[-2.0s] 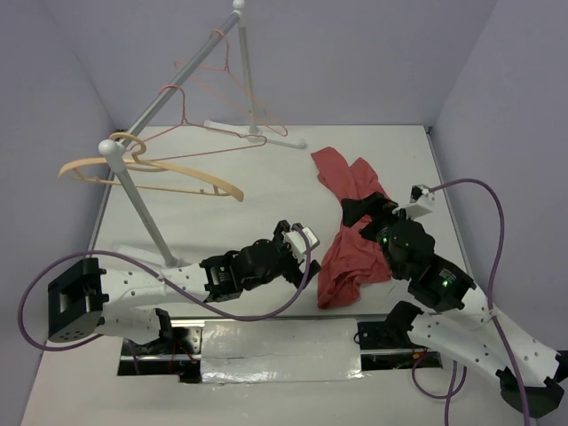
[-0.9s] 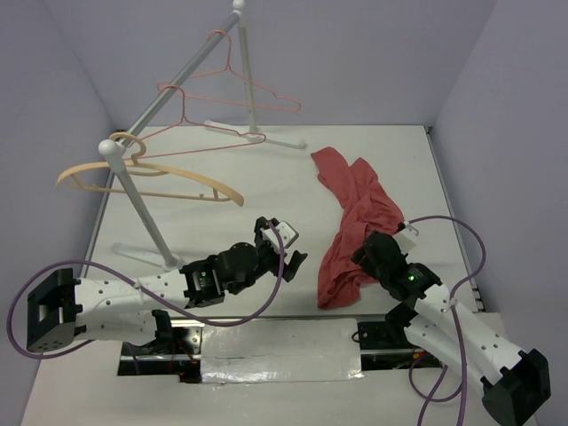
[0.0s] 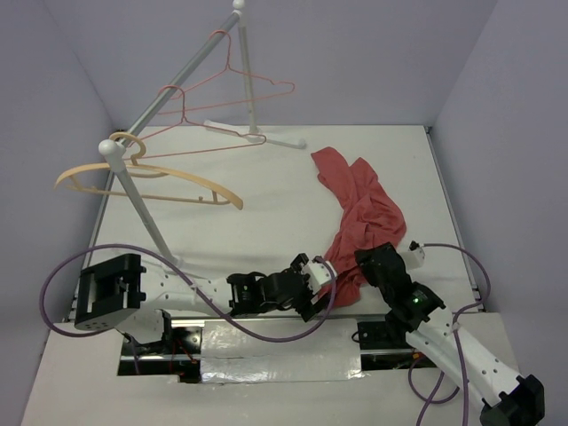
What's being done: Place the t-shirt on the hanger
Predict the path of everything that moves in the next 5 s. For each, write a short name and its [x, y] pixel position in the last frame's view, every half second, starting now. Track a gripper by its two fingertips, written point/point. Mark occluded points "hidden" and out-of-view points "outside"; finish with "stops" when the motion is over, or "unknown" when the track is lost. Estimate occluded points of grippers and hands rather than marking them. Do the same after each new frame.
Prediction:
red t-shirt: [358, 226] [358, 226] [358, 226] [349, 224] [339, 221] [329, 231] stops
beige hanger: [146, 178] [150, 174] [148, 172] [149, 173] [149, 174] [155, 175] [156, 173] [155, 171] [152, 171] stops
robot's left gripper: [311, 276]/[326, 303] [313, 284]/[328, 309] [329, 289]/[329, 289] [302, 207]/[302, 207] [280, 197]/[280, 197] [270, 245]/[270, 245] [275, 219]/[285, 224] [274, 207]/[298, 216] [303, 218]/[325, 224] [301, 227]/[320, 231] [305, 225]/[315, 226]
robot's right gripper: [357, 252]/[364, 263] [354, 252]/[363, 269] [363, 260]/[363, 260] [402, 200]/[402, 200] [382, 194]/[382, 194] [360, 239]/[360, 239] [362, 214]/[364, 216] [364, 197]/[377, 209] [362, 216]/[374, 225] [390, 221]/[400, 230] [388, 223]/[398, 233]

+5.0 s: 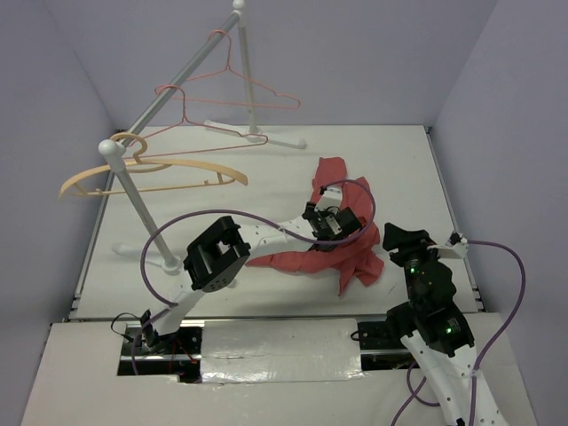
beige hanger: [150, 172] [152, 176] [148, 174] [147, 175] [150, 177] [148, 177] [133, 173] [143, 179] [150, 179] [150, 174] [150, 171]
robot's left gripper: [304, 225]/[317, 227] [305, 226]/[305, 226] [293, 217]/[293, 217] [285, 226]/[285, 226] [276, 266]/[276, 266] [285, 272]/[285, 272] [289, 272]/[289, 272] stops
robot's right gripper: [388, 223]/[399, 232] [387, 224]/[398, 233] [377, 223]/[389, 231] [354, 211]/[368, 214] [305, 159]/[317, 141] [248, 189]/[254, 158] [208, 197]/[218, 167] [204, 185]/[215, 157] [199, 187]/[205, 164] [195, 176]/[198, 167] [196, 173]/[198, 166]

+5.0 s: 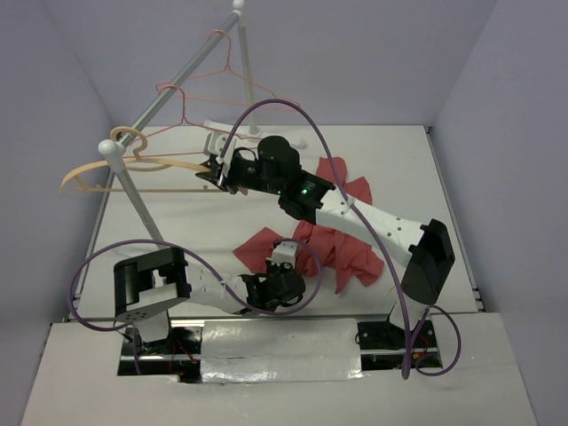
red t-shirt: [327, 235] [327, 235] [327, 235] [327, 235] [325, 232] [317, 226] [300, 217] stops
beige hanger: [149, 171] [167, 153] [187, 152] [249, 161] [330, 163] [341, 189] [321, 203] [316, 203] [311, 206] [298, 224] [296, 221]
pink wire hanger: [188, 136] [188, 137] [190, 136] [191, 126] [205, 117] [206, 106] [209, 115] stops
robot's left gripper: [290, 272]/[290, 272] [289, 273]/[289, 273] [290, 275]/[290, 275] [293, 264]/[293, 264] [279, 234]/[279, 234] [261, 198]/[261, 198] [242, 165]/[242, 165] [242, 167]/[242, 167] [231, 182]/[231, 182] [221, 182]/[221, 182] [226, 188]/[226, 188]
robot's right gripper: [196, 174]/[198, 167] [207, 158]/[210, 151] [231, 162]/[234, 156] [278, 187]/[283, 182] [365, 180]/[372, 179] [370, 214]/[377, 213] [353, 224]/[359, 221] [351, 224]/[357, 221] [348, 230]/[353, 227] [331, 243]/[336, 240] [329, 239]/[334, 235]

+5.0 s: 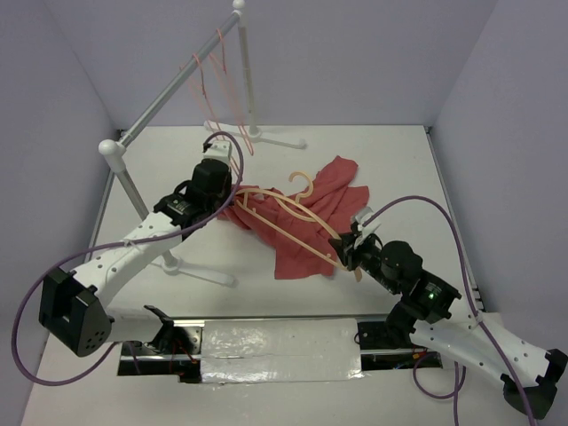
red t-shirt: [298, 219] [298, 219] [298, 219] [297, 220] [278, 224] [271, 220] [248, 226] [245, 236] [262, 225] stops
beige hanger: [296, 221] [295, 218] [287, 219] [282, 222] [271, 225] [277, 217] [271, 219] [271, 223] [288, 201] [281, 205] [284, 200]
robot's left gripper: [226, 188]/[226, 188] [225, 196]/[225, 196] [226, 192]/[226, 192] [232, 185]/[232, 185] [242, 186]/[242, 186] [246, 168]/[246, 168] [222, 155]/[222, 155] [249, 185]/[249, 185] [293, 192]/[293, 192] [301, 201]/[301, 201] [295, 183]/[306, 217]
robot's right gripper: [329, 239]/[333, 235] [331, 236]/[336, 232] [324, 235]/[328, 230] [320, 238]/[324, 234] [306, 242]/[309, 237] [312, 237]/[316, 232] [317, 238]/[320, 233] [311, 242]/[314, 236] [331, 220]/[335, 216] [321, 228]/[326, 223] [321, 223]/[325, 219]

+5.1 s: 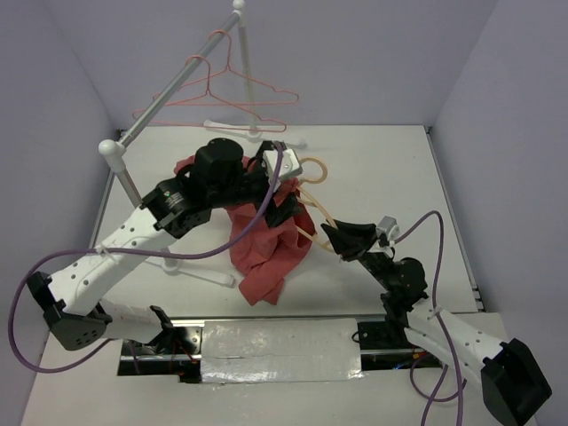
red t-shirt: [261, 225] [264, 229] [264, 236] [257, 241] [251, 244] [255, 244] [257, 243] [257, 243] [259, 242] [268, 235] [271, 238]
beige hanger: [284, 200] [288, 202] [282, 216] [269, 213] [260, 199] [266, 197] [270, 195] [271, 195] [273, 198] [277, 211] [278, 217]
robot's left gripper: [287, 175]/[301, 208] [243, 156]/[267, 189] [264, 178]/[278, 213] [267, 230]/[268, 237] [256, 197]/[259, 202] [264, 200]/[268, 205] [267, 199]/[271, 203] [268, 200]/[272, 204] [268, 200]/[272, 204] [269, 219]/[272, 224] [267, 218]/[270, 223]
robot's right gripper: [323, 222]/[327, 218] [331, 222]/[335, 218] [326, 229]/[330, 224] [319, 239]/[323, 232] [359, 197]/[370, 197] [329, 216]/[338, 219] [309, 220]/[317, 223] [300, 226]/[309, 229] [309, 216]/[309, 216] [353, 191]/[353, 191] [366, 195]/[366, 195]

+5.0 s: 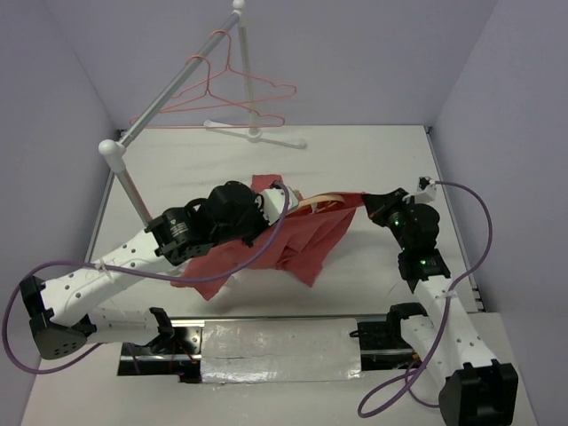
red t-shirt: [271, 238] [282, 235] [290, 247] [295, 247] [305, 247] [317, 246] [325, 245] [332, 229] [348, 196] [346, 200] [345, 200]
beige hanger: [277, 217] [294, 224] [311, 248] [314, 248] [320, 245] [326, 237] [333, 229] [343, 202] [369, 147] [371, 144] [369, 152]
robot's left gripper: [267, 218]/[270, 223] [288, 229]/[290, 234] [301, 254]/[301, 259] [302, 252]/[303, 257] [303, 249]/[303, 254] [289, 206]/[296, 220] [274, 195]/[285, 211] [264, 167]/[281, 183] [264, 187]/[280, 199] [319, 214]/[330, 234] [335, 229]/[346, 250]
robot's right gripper: [366, 195]/[366, 195] [339, 193]/[339, 193] [324, 226]/[336, 210] [320, 248]/[326, 225] [305, 225]/[305, 225] [325, 209]/[325, 209] [332, 210]/[333, 209] [345, 147]/[345, 146] [379, 103]/[379, 103] [385, 104]/[385, 104] [385, 114]/[385, 114]

